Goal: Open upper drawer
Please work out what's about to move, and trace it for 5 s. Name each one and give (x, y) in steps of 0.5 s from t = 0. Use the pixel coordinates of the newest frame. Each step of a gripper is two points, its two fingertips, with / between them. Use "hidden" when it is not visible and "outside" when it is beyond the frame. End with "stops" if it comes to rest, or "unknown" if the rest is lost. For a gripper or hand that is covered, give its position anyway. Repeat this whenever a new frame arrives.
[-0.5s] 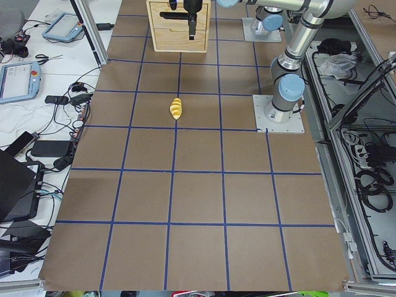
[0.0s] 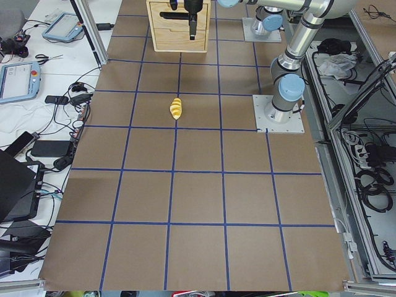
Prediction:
black robot gripper: (192, 40)/(192, 33) (189, 40)/(189, 34) (185, 41)/(185, 35) (181, 40)/(181, 34) (178, 35)/(179, 29) (176, 31)/(177, 26) stops

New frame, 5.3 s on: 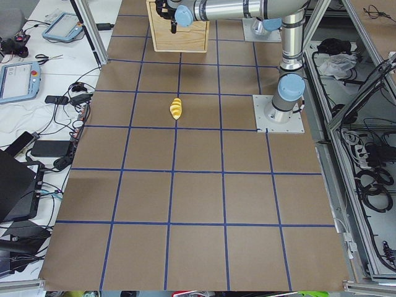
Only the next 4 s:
wooden upper drawer with black handle: (178, 8) (177, 14) (177, 20) (177, 27) (177, 33) stops
black robot gripper: (173, 33)/(174, 28) (170, 40)/(170, 35) (166, 47)/(167, 42) (164, 55)/(165, 49) (166, 56)/(166, 50) (171, 49)/(171, 43) (172, 47)/(173, 41) stops

